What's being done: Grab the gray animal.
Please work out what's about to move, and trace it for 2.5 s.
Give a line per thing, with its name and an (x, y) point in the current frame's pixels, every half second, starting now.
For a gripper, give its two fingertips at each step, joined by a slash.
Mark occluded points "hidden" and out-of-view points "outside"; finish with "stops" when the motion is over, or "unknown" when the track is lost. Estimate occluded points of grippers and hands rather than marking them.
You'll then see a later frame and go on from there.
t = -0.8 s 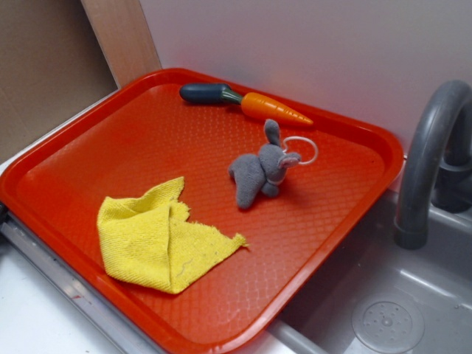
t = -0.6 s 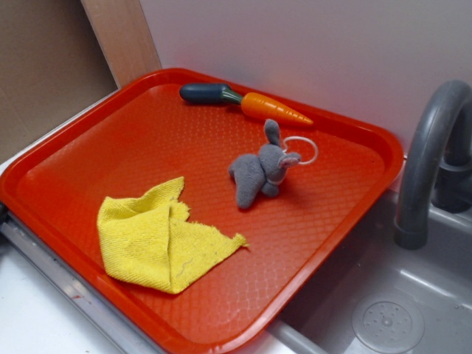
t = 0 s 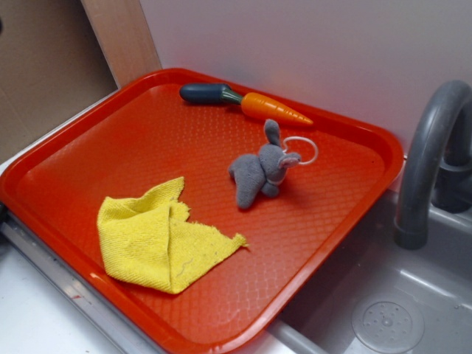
gray plush rabbit: (263, 168) (263, 168) (263, 168) (263, 169) (265, 173) (199, 111)
robot's right gripper: outside (106, 50)/(99, 84) (207, 119)/(204, 152) (252, 150)/(253, 183) (263, 175)/(267, 208) (162, 90)/(177, 117)

